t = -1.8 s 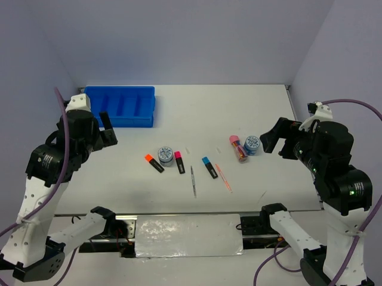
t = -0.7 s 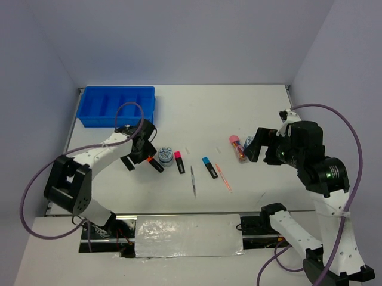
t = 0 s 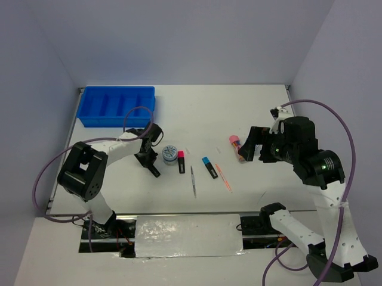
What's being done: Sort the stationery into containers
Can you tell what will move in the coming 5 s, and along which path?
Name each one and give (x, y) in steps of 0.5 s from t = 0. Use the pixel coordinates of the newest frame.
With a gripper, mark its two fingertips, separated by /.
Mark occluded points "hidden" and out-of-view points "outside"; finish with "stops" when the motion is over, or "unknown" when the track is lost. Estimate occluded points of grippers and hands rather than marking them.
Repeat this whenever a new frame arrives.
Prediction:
orange-capped black highlighter: (152, 167) (146, 119) (144, 96) (146, 101) (146, 106) stops
blue-capped black highlighter: (209, 167) (209, 167) (209, 167) (209, 167) (209, 167) (209, 167) (210, 167) (207, 166) (202, 159) (197, 149) (168, 119)
thin orange pen: (224, 178) (224, 178) (224, 178) (224, 178) (224, 178) (224, 178) (230, 176) (240, 175) (244, 175) stops
robot's left gripper: (147, 165)/(150, 163) (141, 124)/(147, 124) (142, 88)/(148, 89) (136, 91)/(147, 92) (126, 96)/(144, 91) (124, 136)/(141, 127) (120, 140)/(138, 133) (122, 143)/(139, 136) (163, 137)/(180, 133) (187, 136)/(199, 132) (192, 124)/(194, 124)
robot's right gripper: (239, 151)/(260, 151) (237, 147)/(258, 146) (233, 150)/(252, 149) (233, 150)/(253, 150) (219, 161)/(235, 158) (206, 169)/(218, 164) (205, 170)/(215, 166) (206, 169)/(211, 166) (200, 154)/(205, 153) (193, 148)/(198, 147) (186, 143)/(203, 140)

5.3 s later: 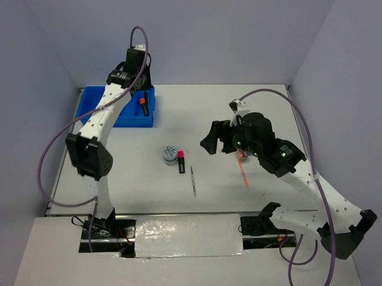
blue-capped black highlighter: (146, 97) (137, 105) (138, 107) (141, 107) (141, 107) (141, 107) hidden hidden hidden (141, 107) hidden
pink-capped black highlighter: (181, 162) (181, 162) (181, 162) (181, 162) (181, 162) (180, 161) (178, 150) (175, 136) (164, 121) (147, 100) hidden
robot's left gripper: (146, 85)/(148, 85) (136, 92)/(138, 92) (129, 94)/(147, 93) (124, 115)/(145, 112) (120, 131)/(141, 128) (119, 134)/(140, 132) (129, 133)/(149, 130) (160, 128)/(172, 121) (175, 127)/(175, 126) (144, 96)/(146, 96) (141, 90)/(148, 90)
robot's right gripper: (202, 142)/(220, 138) (205, 155)/(224, 150) (195, 157)/(213, 152) (181, 164)/(194, 160) (177, 164)/(188, 161) (180, 163)/(183, 162) (178, 156)/(183, 155) (173, 136)/(178, 135) (169, 135)/(175, 134) (188, 136)/(208, 135) (193, 156)/(211, 150)

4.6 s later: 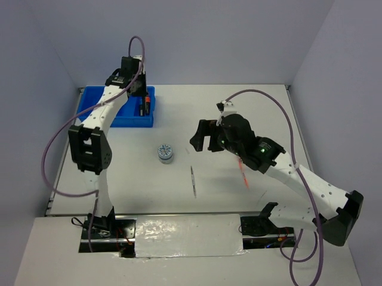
pink-capped black highlighter: (143, 95) hidden hidden (144, 110) stops
gray jar with patterned lid: (165, 154) (165, 154) (165, 154) (165, 154) (165, 154) (146, 119) (130, 91) (129, 88) (129, 93) (130, 99) hidden
robot's left gripper: (143, 93)/(146, 93) (136, 90)/(152, 90) (150, 104)/(170, 108) (156, 141)/(175, 146) (157, 148)/(175, 153) (157, 144)/(171, 148) (113, 79)/(128, 75) (119, 91)/(132, 88) (120, 95)/(133, 92) (117, 92)/(134, 88) (156, 109)/(175, 111)
robot's right gripper: (191, 140)/(211, 139) (193, 156)/(211, 150) (199, 152)/(218, 148) (199, 154)/(217, 150) (197, 155)/(216, 150) (197, 156)/(216, 151) (196, 155)/(215, 150) (195, 155)/(214, 149) (192, 156)/(211, 150) (214, 137)/(234, 138) (244, 134)/(264, 141)

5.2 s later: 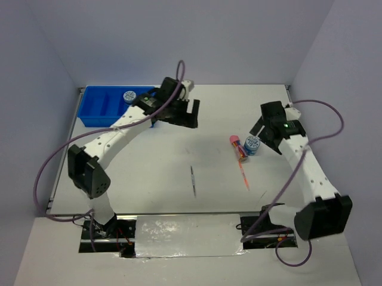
blue jar with patterned lid: (252, 145) (252, 145) (252, 145) (252, 145) (248, 126) (133, 80) (117, 96) (124, 102) (126, 105) (127, 110) hidden
robot's left gripper: (178, 121)/(197, 125) (236, 132)/(251, 142) (244, 135)/(258, 146) (246, 139)/(257, 147) (248, 128)/(260, 136) (120, 62)/(137, 58) (109, 95)/(123, 90) (117, 102)/(130, 98) (118, 104)/(132, 100) (117, 103)/(134, 98) (140, 123)/(160, 118)
robot's right gripper: (258, 135)/(276, 148) (275, 140)/(292, 158) (264, 150)/(281, 162) (260, 153)/(278, 164) (259, 153)/(277, 164) (246, 151)/(263, 161) (242, 145)/(259, 154) (242, 146)/(259, 155) (242, 146)/(259, 155) (230, 150)/(248, 156) (196, 171)/(212, 169)

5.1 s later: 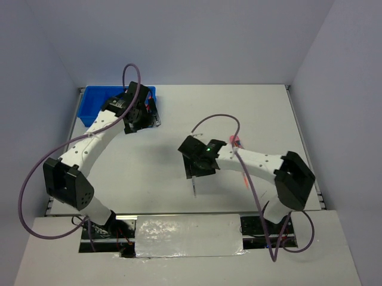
thin gray pen: (193, 181) (193, 181) (198, 183) (219, 165) (222, 169) (221, 171) (220, 171) (219, 170) (217, 167) (214, 164) (208, 155)
clear pen cap: hidden hidden hidden (187, 150) (187, 150) (187, 150) (187, 150) (188, 151) (188, 152) (192, 152) (199, 125)
robot's left gripper: (136, 130)/(156, 124) (120, 132)/(141, 125) (131, 136)/(151, 129) (176, 145)/(192, 140) (180, 151)/(190, 147) (185, 153)/(191, 150) (182, 151)/(189, 148) (182, 149)/(188, 147) (184, 150)/(186, 149) (189, 151)/(189, 151) (198, 118)/(198, 117)
robot's right gripper: (191, 176)/(205, 173) (190, 185)/(196, 184) (200, 181)/(200, 181) (222, 169)/(222, 169) (225, 174)/(225, 174) (223, 175)/(223, 175) (222, 176)/(222, 176) (222, 176)/(222, 176) (220, 175)/(220, 175) (215, 168)/(215, 168) (208, 159)/(208, 159)

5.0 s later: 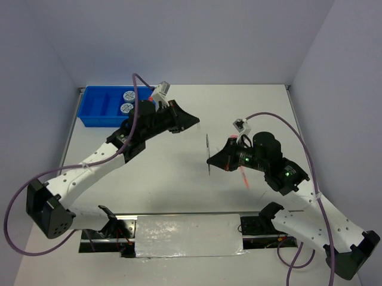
thin gray pen: (208, 155) (202, 151) (203, 150) (202, 148) (202, 148) (202, 147) (203, 147) (204, 143) (205, 134) (203, 127) (202, 125)
clear pen cap: (199, 125) (198, 121) (198, 122) (199, 122) (199, 121) (199, 121) (199, 123) (200, 123) (202, 116) (200, 106) (201, 105)
robot's left gripper: (198, 119)/(198, 119) (197, 114)/(198, 114) (197, 115)/(198, 115) (198, 114)/(198, 114) (198, 114)/(198, 114) (198, 114)/(198, 114) (198, 115)/(198, 115) (200, 117)/(200, 117) (200, 113)/(204, 113) (201, 117)/(206, 118) (210, 121)/(210, 121)
robot's right gripper: (208, 160)/(208, 160) (203, 157)/(203, 157) (204, 155)/(204, 155) (203, 153)/(203, 153) (203, 153)/(203, 153) (203, 152)/(203, 152) (203, 153)/(203, 153) (205, 149)/(205, 149) (205, 138)/(205, 138) (204, 132)/(204, 132) (196, 134)/(202, 129)

